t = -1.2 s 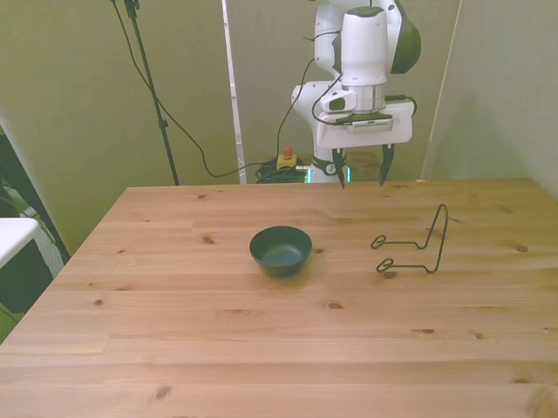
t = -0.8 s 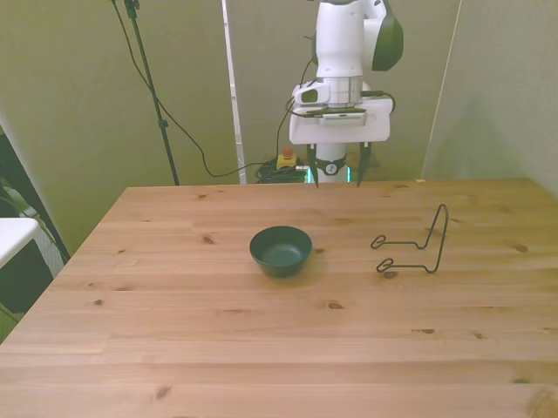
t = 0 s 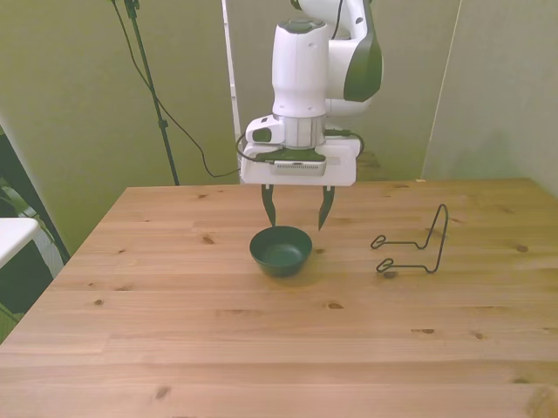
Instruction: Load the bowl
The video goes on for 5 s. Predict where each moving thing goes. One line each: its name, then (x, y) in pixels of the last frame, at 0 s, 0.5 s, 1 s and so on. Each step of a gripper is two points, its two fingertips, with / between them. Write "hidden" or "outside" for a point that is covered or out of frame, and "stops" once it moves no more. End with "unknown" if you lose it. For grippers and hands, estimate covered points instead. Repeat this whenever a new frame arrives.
dark green bowl: (281, 251) (281, 251) (281, 251) (281, 251) (281, 251) (283, 252) (311, 232) (346, 207) (381, 183) (394, 186) (400, 196)
gripper: (278, 223)/(318, 224) (290, 242)/(330, 242) (289, 252)/(328, 253) (296, 250)/(328, 251) (306, 250)/(322, 250) (312, 250)/(315, 250) (334, 232)/(334, 232) (374, 169)/(374, 169) (396, 159)/(396, 159) (407, 160)/(407, 160) (412, 169)/(412, 169)

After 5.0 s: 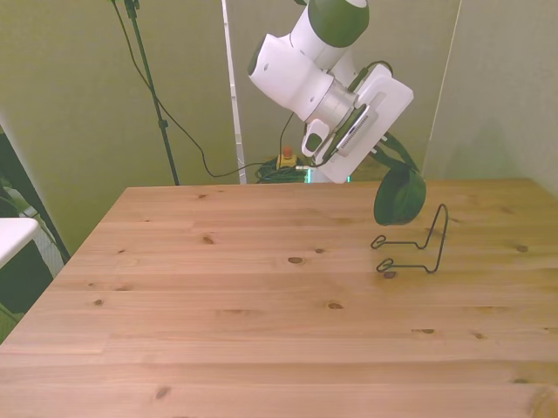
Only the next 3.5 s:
dark green bowl: (400, 196) (410, 200) (414, 212) (417, 224) (412, 229) stops
gripper: (412, 169)/(412, 169) (422, 173)/(422, 173) (424, 195)/(424, 195) (432, 197)/(432, 197) (426, 206)/(426, 206) (425, 204)/(425, 204) (421, 208)/(429, 202) (411, 214)/(433, 195)

